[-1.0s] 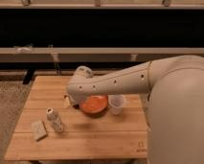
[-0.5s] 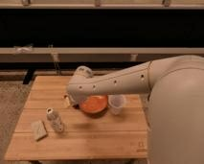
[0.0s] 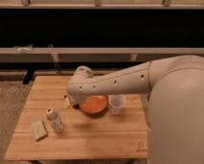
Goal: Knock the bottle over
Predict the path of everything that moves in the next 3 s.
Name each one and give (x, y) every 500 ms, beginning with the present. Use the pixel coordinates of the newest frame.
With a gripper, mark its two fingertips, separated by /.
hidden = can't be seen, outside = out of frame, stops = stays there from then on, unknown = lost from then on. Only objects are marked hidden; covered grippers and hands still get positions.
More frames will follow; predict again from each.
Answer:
robot's right gripper: (65, 108)/(86, 99) (65, 108)/(86, 99) (65, 108)/(86, 99) (64, 104)/(85, 95) (57, 98)/(78, 88) (46, 105)/(69, 93) (40, 116)/(63, 100)

